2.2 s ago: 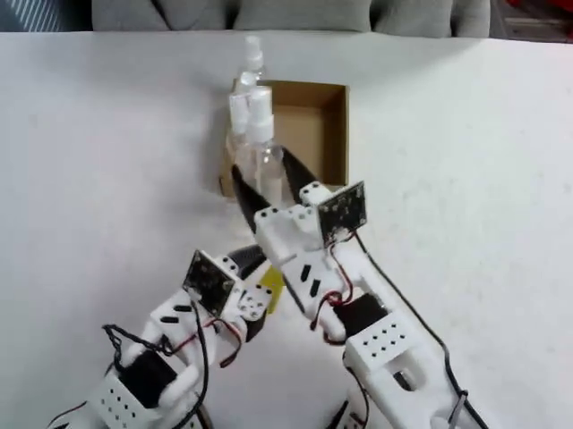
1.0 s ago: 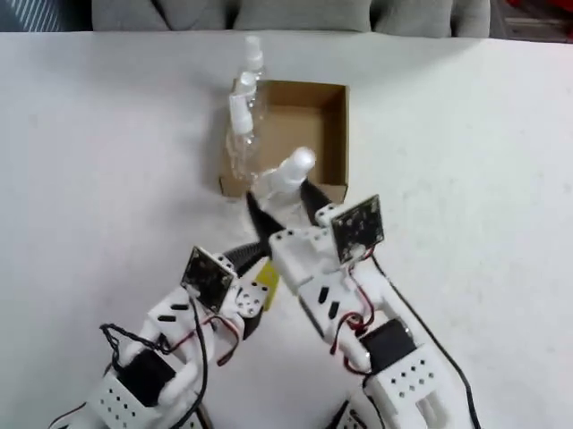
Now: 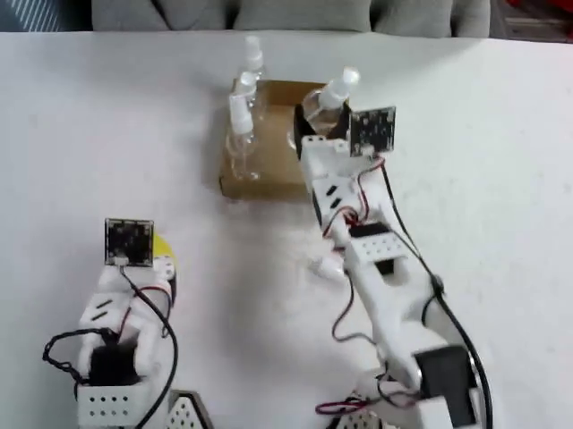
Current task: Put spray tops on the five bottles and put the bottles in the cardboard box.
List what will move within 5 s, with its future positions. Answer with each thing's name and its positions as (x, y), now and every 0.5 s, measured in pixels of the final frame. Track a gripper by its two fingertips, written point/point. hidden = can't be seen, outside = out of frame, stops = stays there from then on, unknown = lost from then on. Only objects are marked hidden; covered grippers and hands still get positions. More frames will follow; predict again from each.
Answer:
clear spray bottle: (321, 110) (326, 89) (328, 84) stops
left gripper: (143, 227)/(154, 231) (156, 243)/(167, 246) stops
right gripper: (298, 105)/(345, 102) (305, 83)/(348, 83) (310, 77)/(350, 78) (310, 79)/(350, 79) (310, 80)/(349, 80) (310, 79)/(349, 78) (309, 80)/(351, 78) (309, 85)/(356, 80) (307, 88)/(370, 82) (307, 96)/(372, 88) (312, 95)/(380, 88)

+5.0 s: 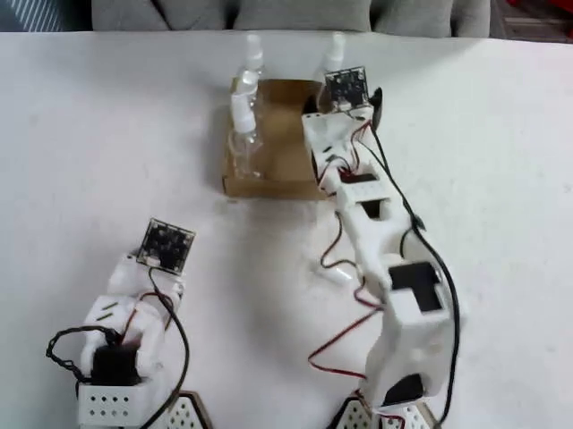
right gripper: (312, 95)/(380, 88) (345, 138)/(417, 138) (373, 183)/(444, 186) (375, 229)/(429, 225) (361, 264)/(400, 251) (331, 274)/(360, 254) (321, 276)/(343, 255) (322, 276)/(336, 258) (300, 293)/(304, 275) (316, 292)/(322, 277) (362, 276)/(376, 269)

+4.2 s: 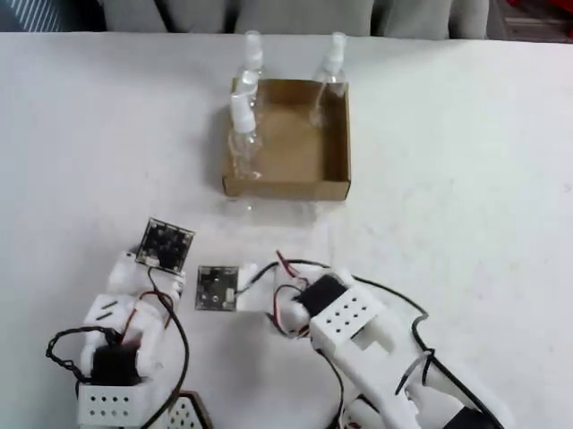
left gripper: (158, 245)/(168, 248) (158, 245)/(168, 248) (158, 245)/(168, 248) (158, 245)/(168, 248) (170, 253)/(178, 259) (178, 252)/(185, 259) (206, 266)/(210, 275) (231, 278)/(233, 289) (247, 273)/(246, 305) (260, 266)/(259, 305) (269, 266)/(268, 297)
right gripper: (288, 302)/(289, 282) (335, 286)/(343, 274) (381, 269)/(397, 266) (403, 261)/(423, 263) stops

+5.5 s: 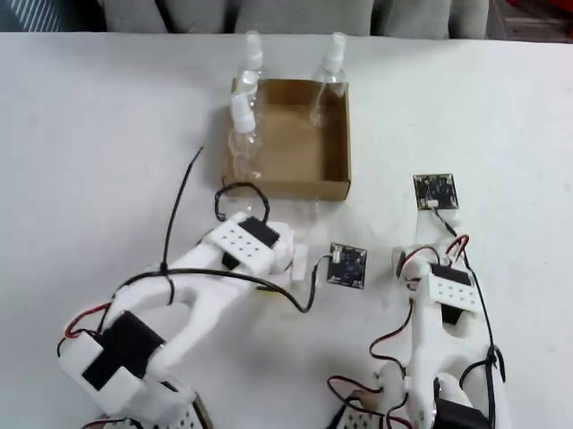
clear spray bottle: (329, 82) (329, 82) (329, 82) (329, 82) (329, 82) (328, 81) (321, 75) stops
clear spray bottle: (252, 80) (252, 80) (252, 80) (252, 80) (252, 80) (251, 79) (244, 77) stops
clear bottle without top: (273, 217) (273, 217) (273, 217) (273, 217) (273, 217) (273, 217) (273, 217) (273, 217) (271, 219) (267, 223) (264, 228)
left gripper: (269, 270)/(268, 290) (254, 272)/(257, 294) (189, 264)/(202, 277) (132, 251)/(153, 256) (117, 232)/(138, 236) (115, 226)/(136, 229) stops
right gripper: (402, 261)/(422, 263) (402, 261)/(422, 263) (400, 258)/(420, 260) (392, 251)/(413, 252) (350, 223)/(372, 218) (330, 206)/(352, 202) (323, 202)/(345, 197) (321, 205)/(342, 200) (314, 213)/(336, 206) (301, 226)/(322, 217) (288, 237)/(309, 226)

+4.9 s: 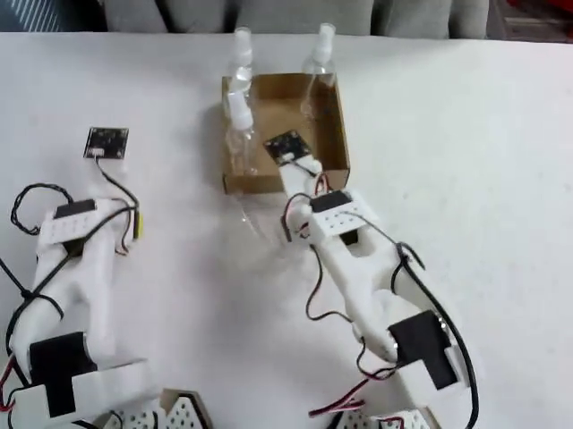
clear spray bottle: (243, 136) (243, 136) (243, 136) (243, 136) (243, 136) (243, 136) (243, 136) (243, 136) (243, 136) (253, 129) (263, 125)
clear bottle without top: (264, 227) (266, 230) (268, 234) (268, 234) (268, 234) (268, 234) (268, 234) (272, 234) (275, 234) (294, 226) (324, 234)
right gripper: (290, 236)/(311, 225) (281, 243)/(304, 229) (272, 251)/(297, 232) (258, 241)/(290, 220) (246, 232)/(284, 209) (239, 231)/(281, 206) (240, 239)/(282, 214) (243, 235)/(284, 214) (247, 240)/(282, 221) (267, 233)/(304, 218) (298, 231)/(337, 222)

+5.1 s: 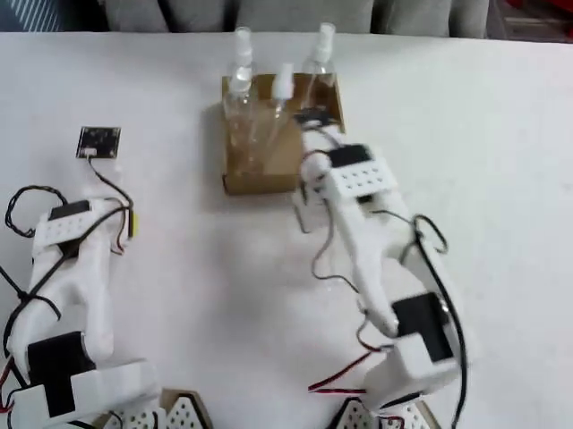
clear bottle without top: (333, 237) (357, 257) (373, 265) (373, 251) (371, 231) (355, 232) (348, 236) (351, 243) (353, 251) (365, 261) (379, 272)
white spray top with tube: hidden hidden hidden hidden hidden hidden (258, 122) (224, 150) (190, 178) (181, 190) (176, 200)
left gripper: (111, 224)/(132, 227) (111, 224)/(132, 227) (111, 224)/(132, 227) (113, 222)/(134, 224) (144, 180)/(168, 183) (222, 128)/(249, 138) (248, 118)/(276, 130) (216, 155)/(242, 163) (183, 192)/(208, 197) (172, 195)/(202, 199) (164, 194)/(201, 197)
right gripper: (307, 231)/(346, 223) (333, 251)/(372, 245) (351, 253)/(391, 249) (348, 225)/(391, 222) (350, 203)/(390, 202) (329, 208)/(371, 201) (320, 215)/(362, 205) (323, 225)/(365, 216) (327, 235)/(368, 226) (339, 249)/(382, 242) (351, 263)/(396, 257)

